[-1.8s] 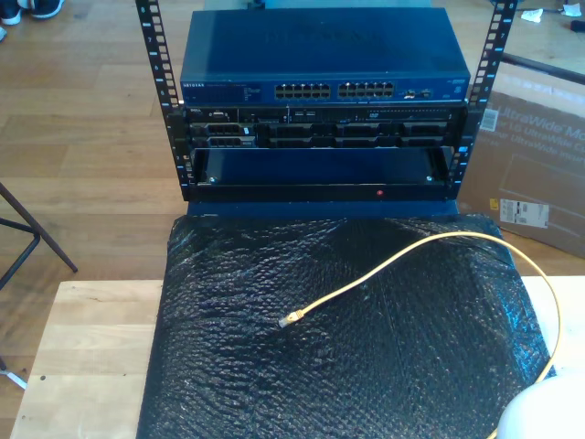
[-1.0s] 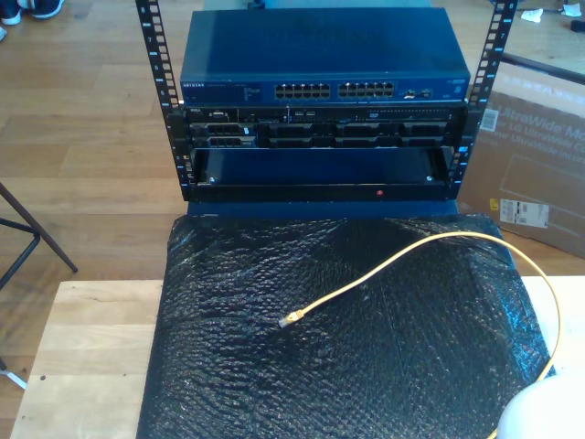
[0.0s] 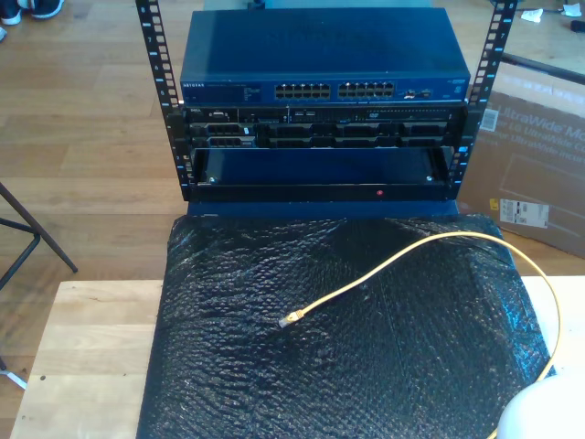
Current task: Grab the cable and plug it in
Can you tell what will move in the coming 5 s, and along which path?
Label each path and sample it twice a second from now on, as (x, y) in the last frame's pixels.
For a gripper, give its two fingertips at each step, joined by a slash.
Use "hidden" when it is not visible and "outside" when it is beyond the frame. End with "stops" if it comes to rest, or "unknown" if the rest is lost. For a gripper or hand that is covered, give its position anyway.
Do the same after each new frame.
robot's left gripper: outside outside outside outside outside outside (47, 401)/outside (79, 375)/outside (90, 381)/outside (95, 391)/outside (98, 396)/outside
robot's right gripper: outside outside outside outside outside outside outside outside outside (470, 201)/(459, 151) (373, 235)/(357, 188)

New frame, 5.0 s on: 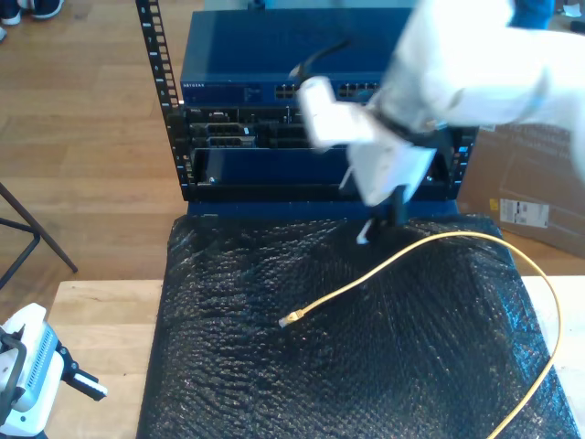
yellow ethernet cable: (484, 236) (484, 236) (484, 236) (484, 236) (484, 236) (490, 241) (497, 250) (508, 268) (506, 275) (500, 276) (498, 277)
robot's left gripper: (98, 396)/outside (99, 399)/outside (100, 399)/outside (100, 399)/outside (100, 400)/outside (104, 397)/outside (141, 376)/(126, 436) (219, 322)/(209, 380) (269, 248)/(263, 298) (301, 236)/(296, 287) (304, 243)/(300, 283)
robot's right gripper: (373, 235)/(357, 188) (330, 288)/(309, 243) (322, 327)/(303, 287) (318, 330)/(304, 301) (314, 321)/(307, 305) (314, 301)/(311, 294) (349, 289)/(348, 281) (372, 290)/(372, 283) (363, 275)/(362, 267) (354, 268)/(354, 260) (351, 267)/(351, 259)

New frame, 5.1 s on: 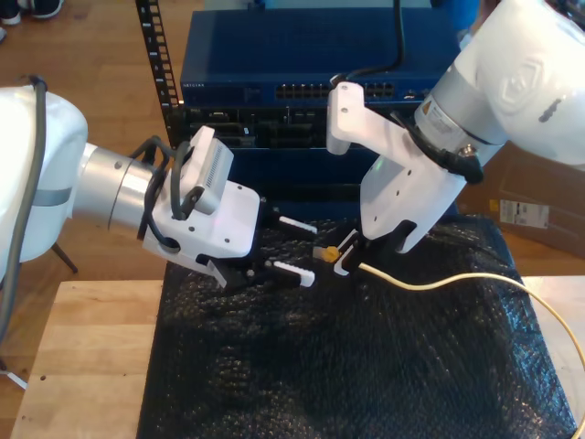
yellow ethernet cable: (497, 277) (495, 279) (495, 279) (495, 279) (486, 299) (466, 310) (451, 320) (448, 323) (448, 316) (441, 310) (434, 315)
robot's left gripper: (306, 241)/(302, 279) (312, 241)/(309, 272) (314, 247)/(312, 267) (316, 256)/(315, 263) (325, 273)/(323, 278) (301, 251)/(300, 255) (281, 249)/(279, 251) (275, 247)/(271, 248) (271, 238)/(266, 239) (262, 222)/(255, 223) (259, 224)/(252, 224)
robot's right gripper: (348, 266)/(349, 259) (345, 267)/(346, 260) (345, 268)/(345, 261) (345, 268)/(345, 261) (353, 285)/(350, 233) (372, 264)/(364, 205) (386, 250)/(375, 175) (356, 249)/(347, 169) (340, 254)/(327, 169) (311, 253)/(298, 166) (302, 248)/(290, 168)

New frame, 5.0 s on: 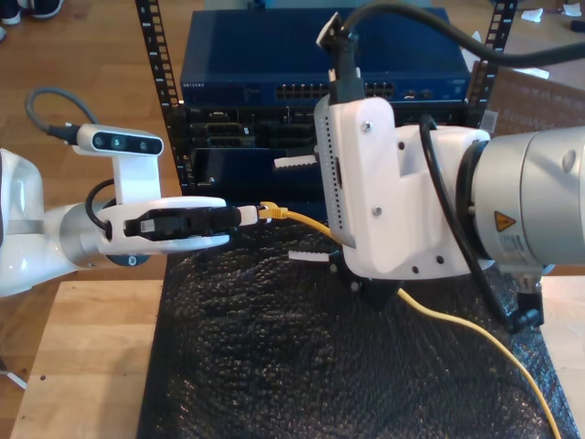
yellow ethernet cable: (434, 315) (431, 317) (434, 316) (437, 312) (440, 308) (443, 304) (444, 301) (443, 307) (469, 305) (513, 290) (528, 278)
robot's left gripper: (259, 224)/(252, 224) (256, 225)/(249, 225) (262, 229)/(254, 228) (261, 229)/(254, 228) (262, 230)/(254, 229) (265, 231)/(257, 231) (271, 232)/(227, 229) (280, 223)/(219, 222) (237, 166)/(192, 173) (204, 193)/(187, 212) (151, 253)/(142, 286)
robot's right gripper: (302, 248)/(290, 168) (296, 247)/(288, 183) (293, 237)/(287, 191) (291, 230)/(287, 197) (287, 227)/(285, 207) (286, 227)/(284, 209) (285, 224)/(284, 212) (278, 239)/(277, 228) (326, 273)/(325, 262) (420, 265)/(420, 256) (461, 264)/(462, 257)

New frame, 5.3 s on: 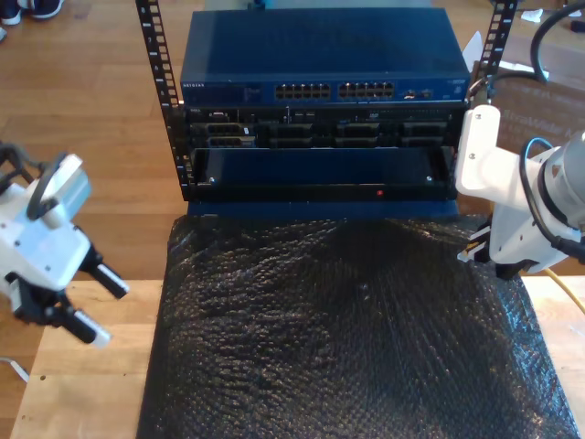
yellow ethernet cable: (539, 265) (539, 276) (537, 276) (536, 279) (537, 282) (534, 271) (528, 260) (521, 247) (516, 234) (514, 233) (510, 231)
black metal stool: (24, 219) (22, 201) (9, 194) (4, 165) hidden hidden hidden hidden hidden hidden hidden
robot's left gripper: (122, 292)/(104, 334) (30, 358)/outside outside outside outside outside outside stops
robot's right gripper: (487, 254)/(488, 246) (491, 269)/(492, 262) (488, 268)/(490, 261) (489, 270)/(490, 263) (490, 275)/(491, 267) (484, 258)/(485, 250) (481, 227)/(483, 219) (456, 175)/(456, 166) (435, 126)/(436, 118) (441, 125)/(441, 117) (426, 113)/(426, 106)

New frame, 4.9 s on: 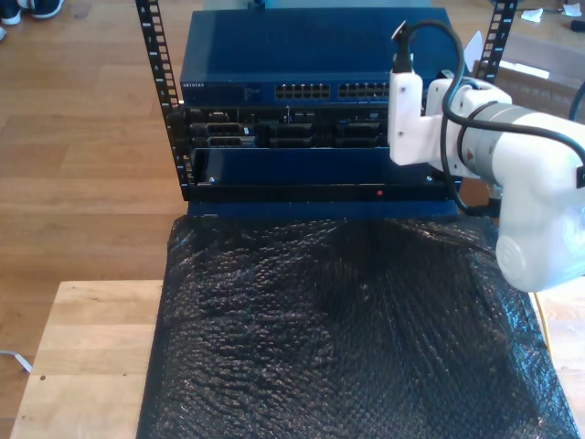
yellow ethernet cable: (512, 230) (504, 232) (497, 228) (502, 226) (504, 223) (500, 233) (495, 242) stops
robot's right gripper: (426, 114)/(427, 106) (405, 114)/(404, 106) (369, 109)/(368, 102) (382, 91)/(382, 85) (393, 86)/(394, 79) (396, 93)/(397, 88) (399, 104)/(400, 98) stops

